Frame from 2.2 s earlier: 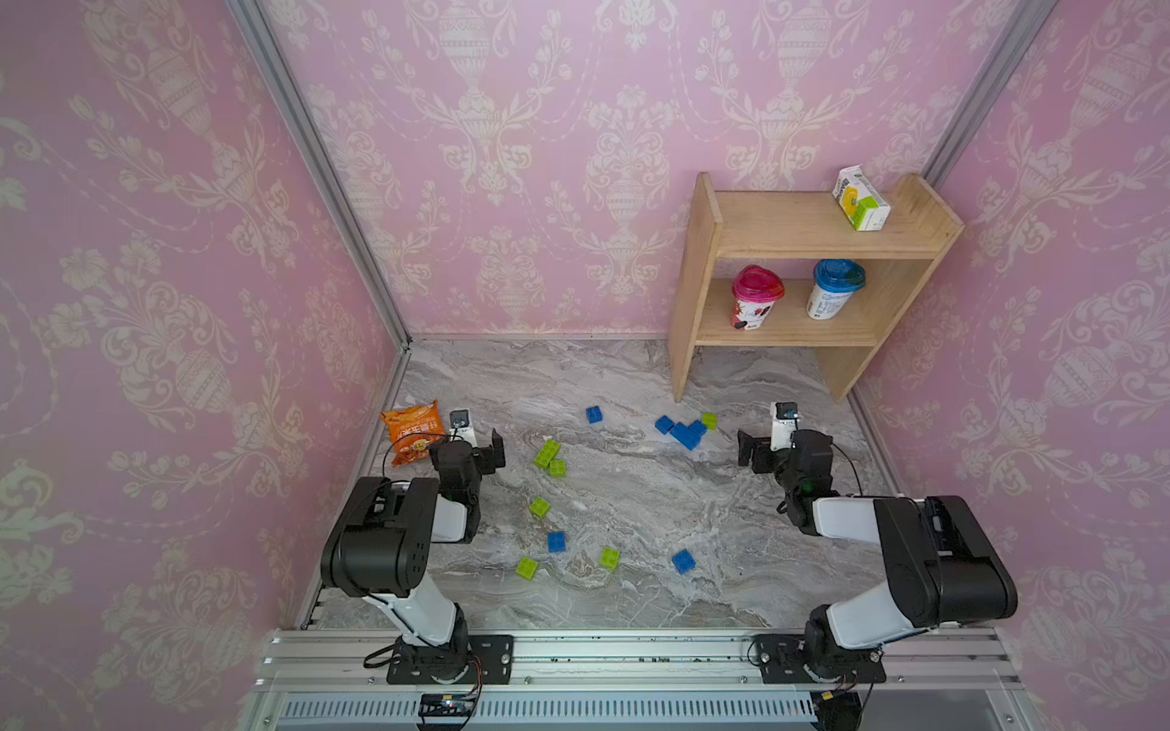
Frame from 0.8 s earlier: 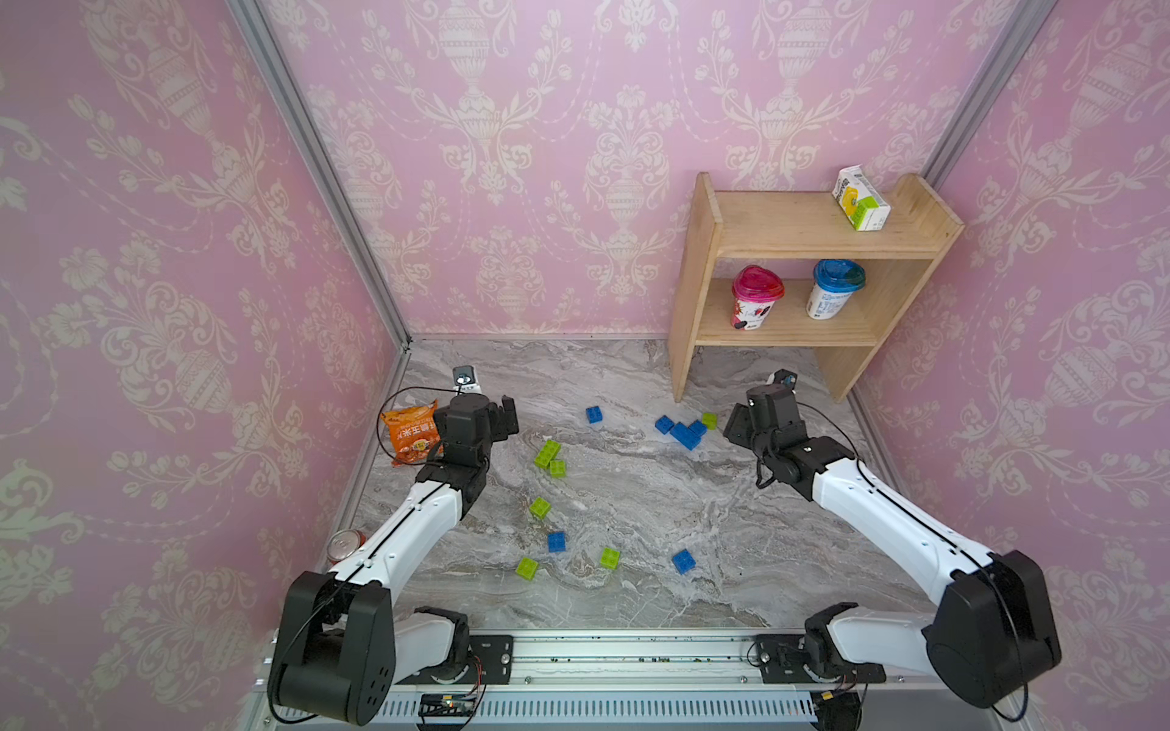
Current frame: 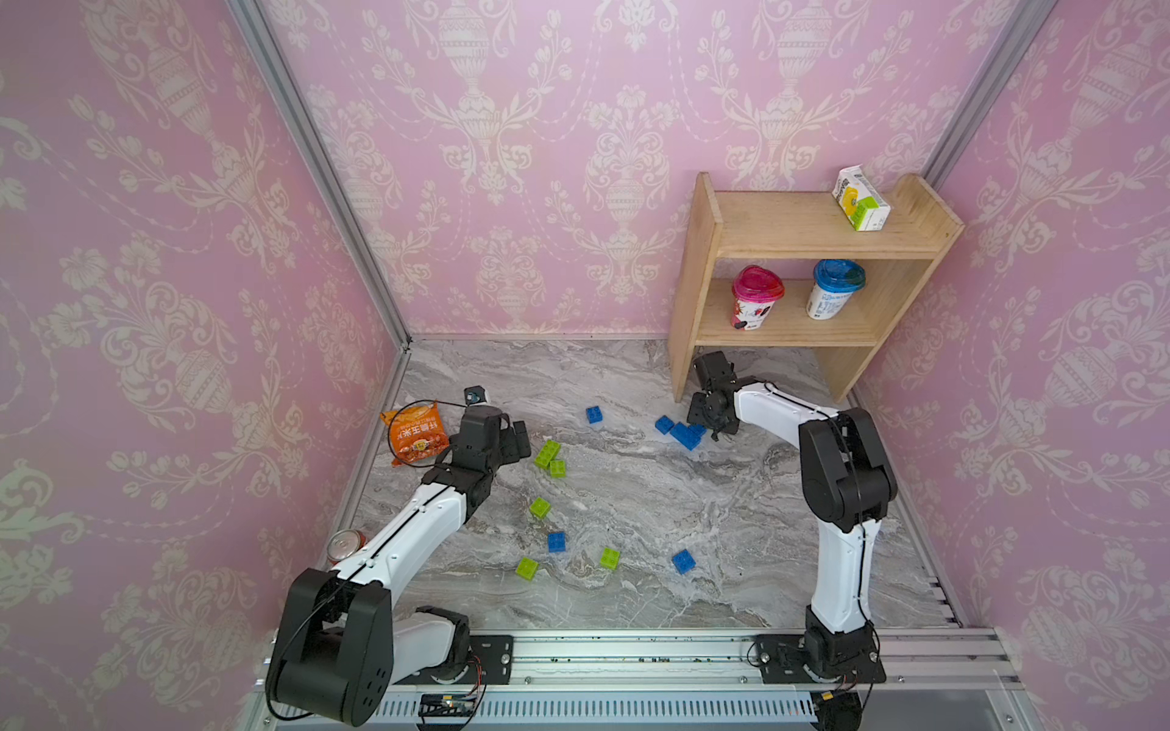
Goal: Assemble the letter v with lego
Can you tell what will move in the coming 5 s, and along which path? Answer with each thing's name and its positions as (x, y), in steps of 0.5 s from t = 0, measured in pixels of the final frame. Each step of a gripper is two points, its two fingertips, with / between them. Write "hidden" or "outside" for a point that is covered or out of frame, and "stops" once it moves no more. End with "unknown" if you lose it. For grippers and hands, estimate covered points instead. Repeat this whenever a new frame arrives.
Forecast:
long green lego brick: (547, 451) (547, 451) (547, 451) (547, 451) (547, 451) hidden hidden hidden (668, 515) stops
robot's left gripper: (476, 438)/(520, 429) (476, 438)/(521, 428) (476, 439)/(521, 430) (481, 462)/(521, 452) (492, 463)/(527, 454) (536, 449)/(561, 451) (547, 451)/(559, 453) (666, 467)/(672, 480) (665, 505)/(668, 525) (609, 421)/(633, 448) (538, 441)/(576, 447)
robot's right gripper: (698, 415)/(723, 421) (705, 416)/(717, 418) (715, 425)/(728, 427) (631, 489)/(644, 486) (614, 492)/(653, 483) (643, 474)/(683, 469) (661, 485)/(701, 481) (734, 500)/(773, 511) (736, 511)/(779, 523) (693, 524)/(742, 526) (643, 512)/(688, 510)

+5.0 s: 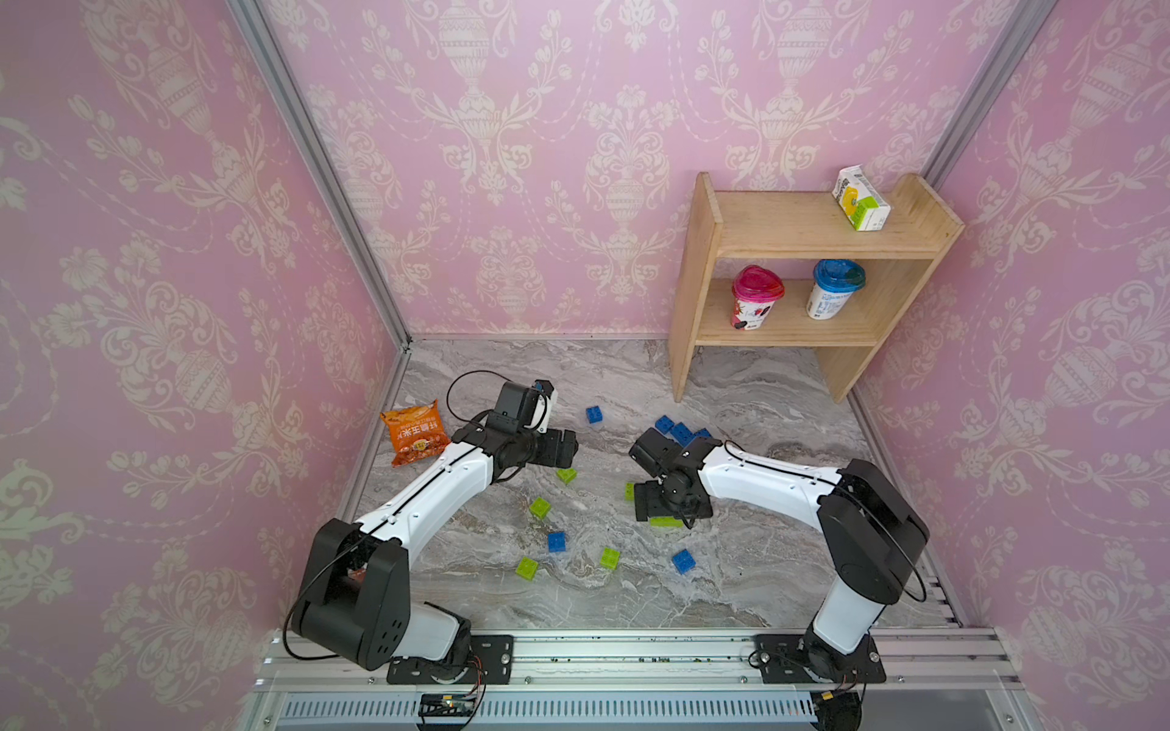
long green lego brick: (667, 519) (667, 519) hidden hidden (632, 490) (629, 490) (628, 480) (628, 469) stops
robot's left gripper: (538, 441)/(576, 447) (537, 439)/(575, 444) (535, 441)/(573, 445) (533, 443)/(569, 445) (529, 441)/(563, 442) (528, 439)/(561, 440) (525, 440)/(558, 440) (481, 449)/(509, 439) (471, 489)/(496, 474) (482, 491)/(507, 477) (512, 508)/(544, 493)
robot's right gripper: (643, 512)/(688, 510) (651, 515)/(683, 514) (639, 496)/(669, 497) (623, 487)/(653, 488) (619, 485)/(649, 486) (617, 486)/(647, 486) (616, 469)/(644, 467) (593, 462)/(633, 448) (551, 471)/(576, 455) (564, 475)/(575, 468) (661, 477)/(676, 475)

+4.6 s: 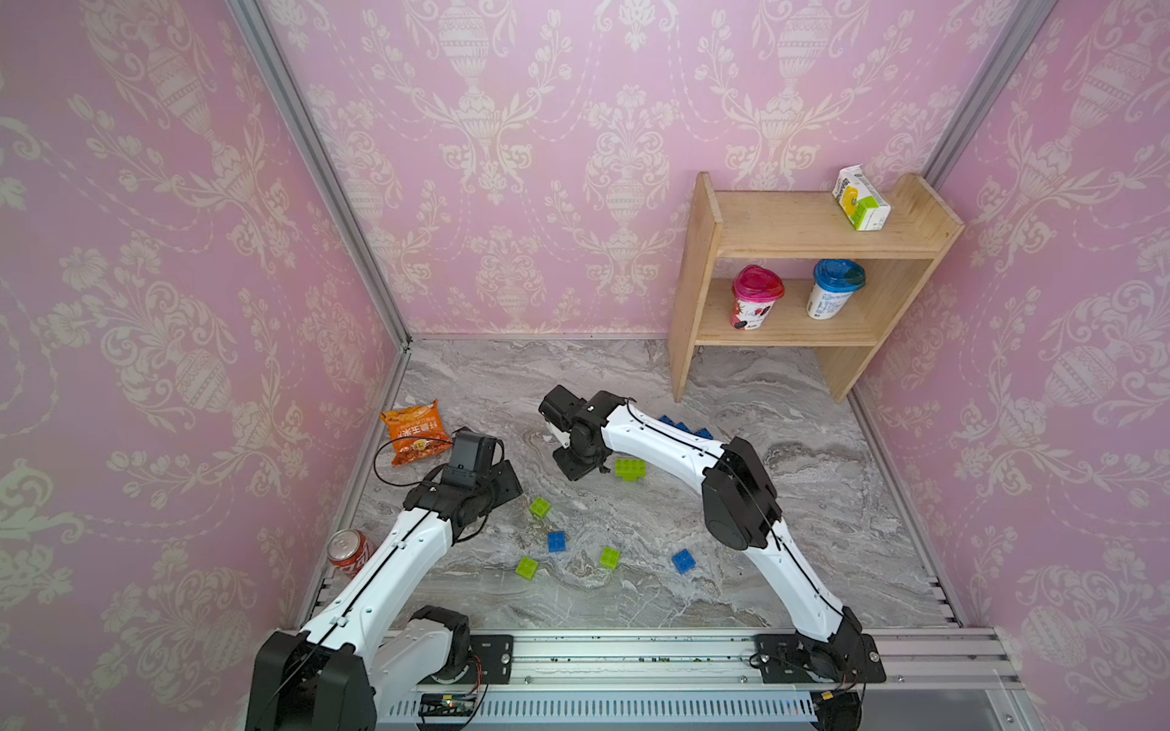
small green lego brick: (539, 506) (539, 506) hidden hidden hidden hidden (634, 528) hidden hidden hidden hidden
robot's left gripper: (489, 492)/(516, 478) (516, 511)/(548, 496) (529, 508)/(557, 493) (540, 509)/(571, 509) (548, 506)/(563, 509) (611, 519)/(627, 521) (596, 494)/(634, 493) (548, 462)/(580, 458) (548, 467)/(579, 463) (550, 468)/(581, 465) (568, 469)/(593, 462)
robot's right gripper: (571, 471)/(582, 464) (667, 498)/(682, 496) (653, 507)/(685, 505) (655, 505)/(692, 502) (663, 505)/(700, 503) (702, 510)/(739, 515) (685, 524)/(721, 524) (622, 523)/(653, 526) (621, 527)/(641, 529) (627, 523)/(642, 523) (679, 500)/(694, 497)

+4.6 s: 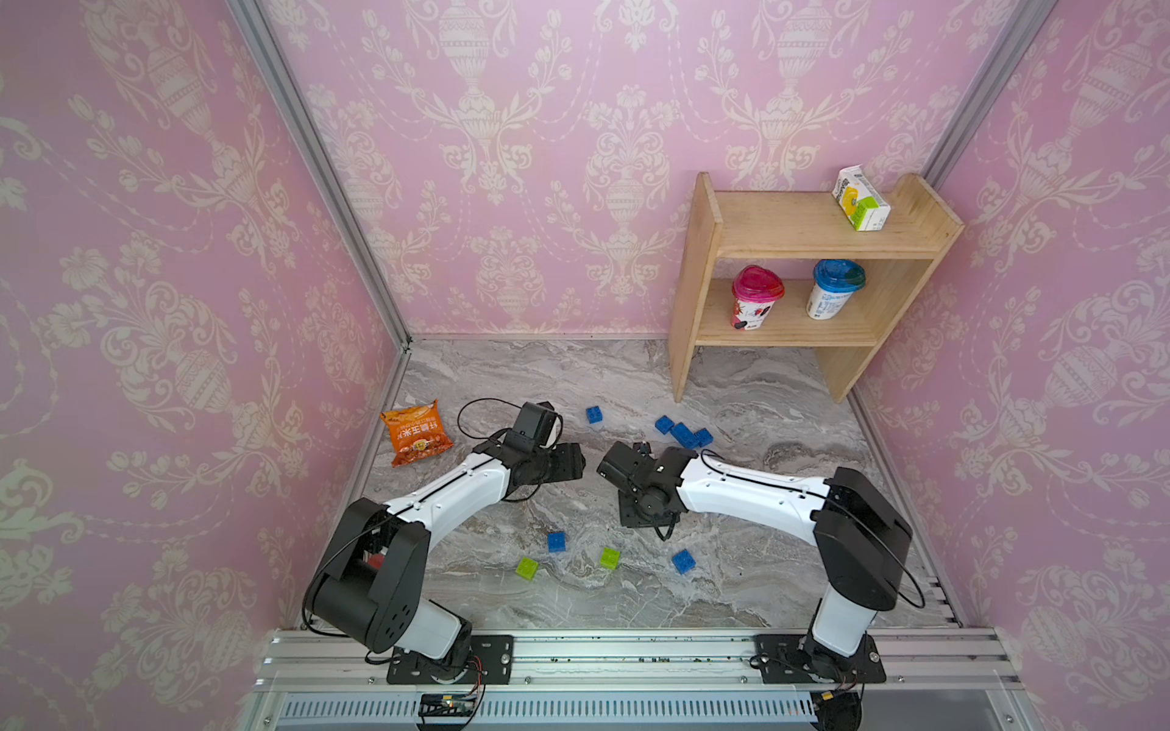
small green lego brick: hidden hidden hidden hidden hidden (678, 499) (678, 514) (677, 521) stops
robot's left gripper: (554, 467)/(584, 463) (569, 470)/(594, 463) (572, 466)/(596, 458) (571, 466)/(595, 458) (570, 464)/(595, 456) (572, 464)/(597, 455) (592, 468)/(612, 460) (604, 477)/(620, 469) (611, 475)/(622, 466) stops
robot's right gripper: (633, 515)/(648, 514) (677, 502)/(692, 498) (673, 501)/(687, 497) (674, 500)/(688, 497) (671, 501)/(689, 497) (680, 478)/(680, 478) (679, 493)/(680, 493) (682, 493)/(711, 490) (689, 501)/(718, 499) stops

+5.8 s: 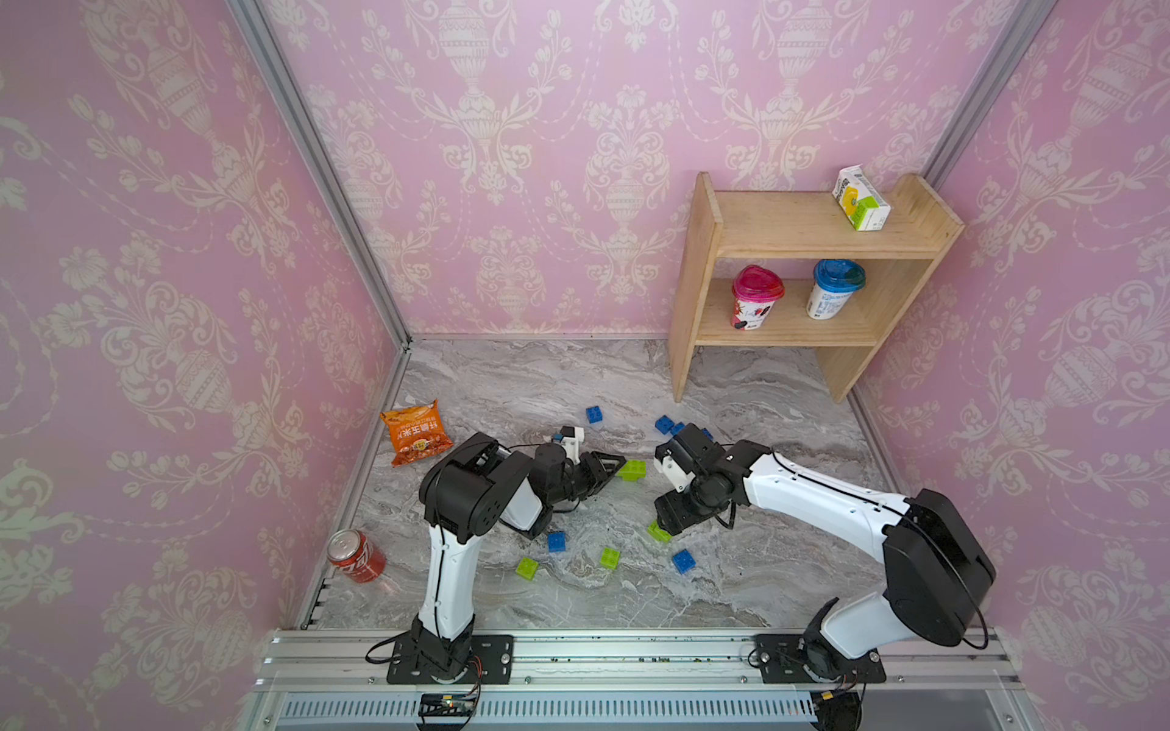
robot's right gripper: (660, 524)/(690, 510) (651, 536)/(673, 519) (653, 537)/(670, 524) (654, 531)/(665, 523) (661, 487)/(668, 475) (652, 466)/(654, 453) stops

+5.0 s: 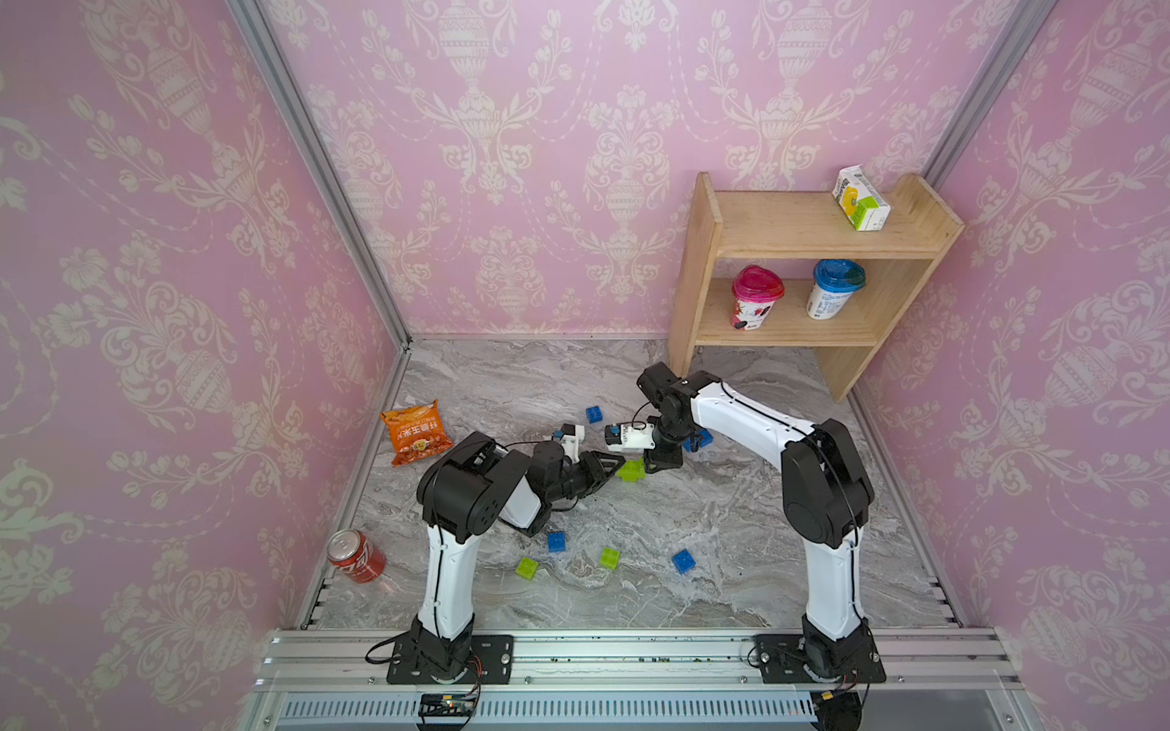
robot's right gripper: (649, 471)/(648, 459) (647, 472)/(647, 459) (648, 472)/(647, 459) (646, 476)/(645, 453) (646, 454)/(657, 419) (617, 563)/(631, 530) (610, 568)/(625, 536) (632, 558)/(650, 528) (604, 576)/(617, 545) (617, 547)/(625, 534) (620, 524)/(643, 510)

